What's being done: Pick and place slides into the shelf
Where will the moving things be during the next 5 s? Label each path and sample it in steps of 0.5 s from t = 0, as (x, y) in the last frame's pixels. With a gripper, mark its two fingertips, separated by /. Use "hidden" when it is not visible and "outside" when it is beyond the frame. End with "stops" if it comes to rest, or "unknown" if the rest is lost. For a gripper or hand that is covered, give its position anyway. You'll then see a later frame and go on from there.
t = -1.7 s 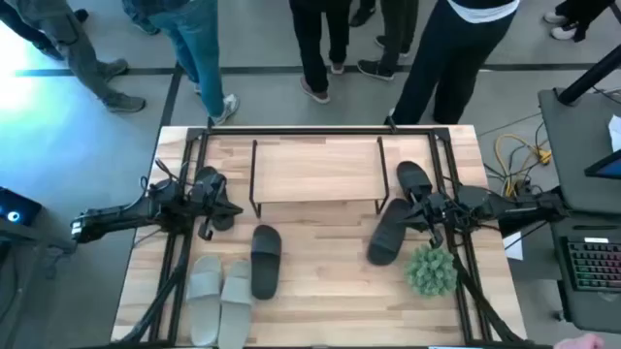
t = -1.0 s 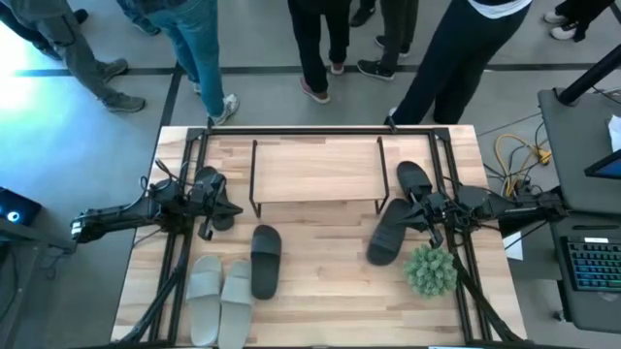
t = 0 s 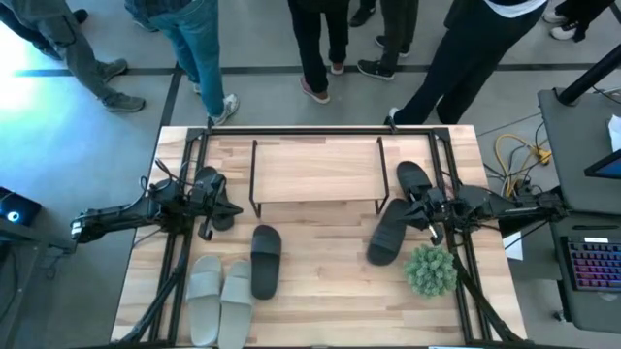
black slide sandal: (416, 192) (416, 192) (416, 192) (416, 192) (416, 192) (416, 192) (416, 192) (435, 151) (403, 186) (370, 236) (350, 252)
robot's left gripper: (244, 212)/(244, 212) (244, 212)/(244, 212) (244, 212)/(244, 212) (244, 212)/(244, 212) (241, 208)/(241, 208) (235, 201)/(235, 201) (236, 201)/(236, 201) (235, 198)/(235, 198) (236, 198)/(236, 198) (237, 199)/(237, 199) (246, 205)/(246, 205)
robot's right gripper: (396, 219)/(396, 219) (463, 181)/(463, 181) (441, 153)/(441, 153) (411, 150)/(419, 146) (423, 178)/(429, 186) (415, 184)/(419, 192) (418, 176)/(419, 179) (429, 131)/(429, 131) (388, 145)/(388, 145) (358, 239)/(358, 239) (336, 243)/(336, 243)

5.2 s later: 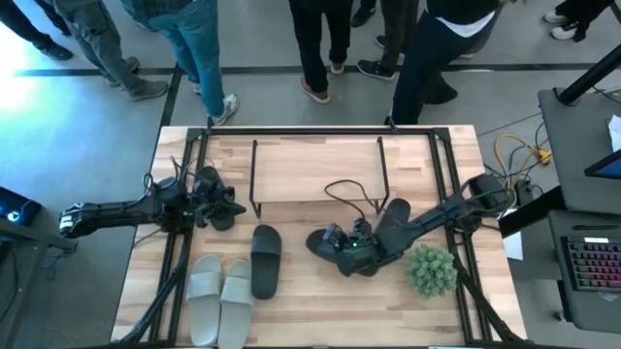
black slide sandal: (342, 252) (336, 252) (334, 253) (334, 253) (334, 253) (339, 244) stops
robot's right gripper: (328, 240)/(330, 241) (327, 247)/(338, 245) (368, 266)/(370, 261) (327, 283)/(327, 283) (307, 265)/(307, 265) (309, 225)/(309, 225) (345, 255)/(345, 255) (361, 255)/(361, 255) (347, 259)/(347, 259) (324, 258)/(324, 258) (316, 240)/(316, 240)

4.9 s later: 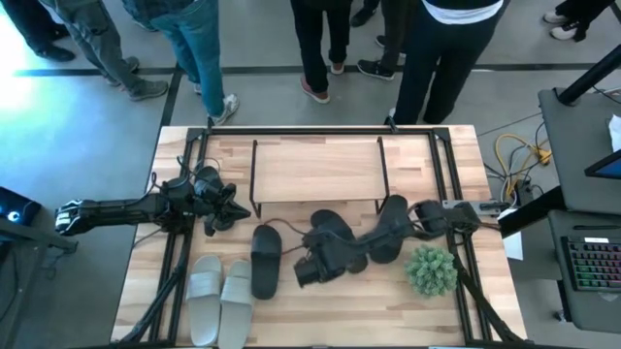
black slide sandal: (340, 240) (343, 238) (354, 231) (355, 230) (355, 230) (354, 227) (352, 206) (351, 201) stops
robot's right gripper: (319, 242)/(319, 242) (324, 237)/(324, 237) (336, 223)/(336, 223) (326, 240)/(326, 240) (353, 285)/(354, 285) (359, 260)/(359, 260) (352, 236)/(352, 236) (366, 274)/(366, 274) (381, 265)/(387, 260) (387, 253)/(394, 241) (382, 254)/(389, 243)

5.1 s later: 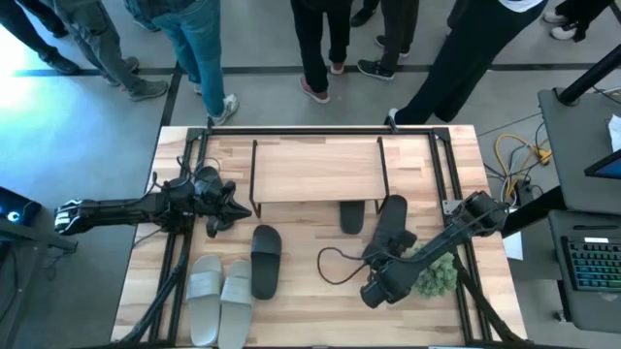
black slide sandal: (389, 230) (387, 232) (379, 247) (359, 272) (345, 279) (344, 280) (345, 278) (346, 275) (347, 272) (345, 268) (336, 261)
robot's left gripper: (252, 214)/(252, 214) (252, 214)/(252, 214) (252, 214)/(252, 214) (252, 215)/(252, 215) (246, 225)/(246, 225) (236, 236)/(236, 236) (229, 242)/(229, 242) (232, 243)/(232, 243) (236, 247)/(236, 247) (240, 263)/(240, 263) (244, 262)/(244, 262)
robot's right gripper: (383, 252)/(390, 240) (386, 242)/(390, 236) (377, 255)/(377, 255) (352, 284)/(352, 284) (329, 292)/(336, 284) (351, 286)/(357, 278) (344, 315)/(344, 315) (310, 271)/(310, 270) (354, 288)/(354, 288) (386, 298)/(386, 298) (369, 290)/(369, 290)

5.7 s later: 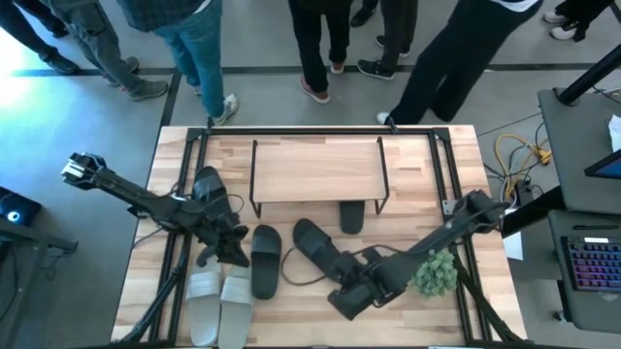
black slide sandal: (322, 250) (322, 250) (322, 250) (324, 245) (326, 238) (325, 237) (325, 234) (325, 220) (325, 205) stops
robot's left gripper: (247, 265)/(247, 265) (274, 259)/(274, 259) (306, 273)/(306, 273) (308, 259)/(308, 259) (309, 233)/(309, 233) (310, 269)/(310, 269) (321, 282)/(321, 282) (332, 249)/(332, 249) (338, 246)/(338, 246) (314, 253)/(314, 253) (308, 229)/(308, 229)
robot's right gripper: (343, 274)/(343, 274) (364, 257)/(364, 257) (390, 252)/(391, 252) (401, 244)/(401, 244) (398, 249)/(398, 249) (395, 255)/(395, 255) stops

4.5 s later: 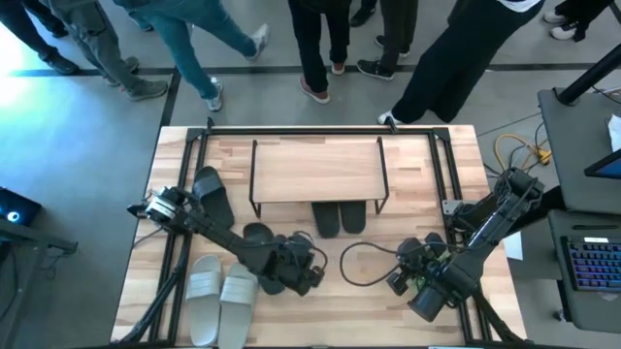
black slide with gray strap: (264, 258) (266, 251) (271, 244) (267, 251) stops
robot's left gripper: (314, 253)/(314, 253) (308, 229)/(308, 229) (314, 213)/(314, 213) (314, 208)/(314, 208) (298, 230)/(298, 230) (266, 214)/(266, 214) (236, 177)/(236, 177) (238, 173)/(248, 176) (242, 163)/(252, 164) (252, 170)/(262, 171) (251, 176)/(254, 177)
robot's right gripper: (397, 255)/(397, 255) (396, 254)/(396, 254) (397, 254)/(397, 254) (397, 253)/(397, 253) (393, 254)/(393, 254) (384, 243)/(384, 243) (393, 220)/(394, 220) (389, 215)/(398, 212) (388, 216)/(399, 212) (388, 215)/(400, 211) (392, 213)/(404, 209)

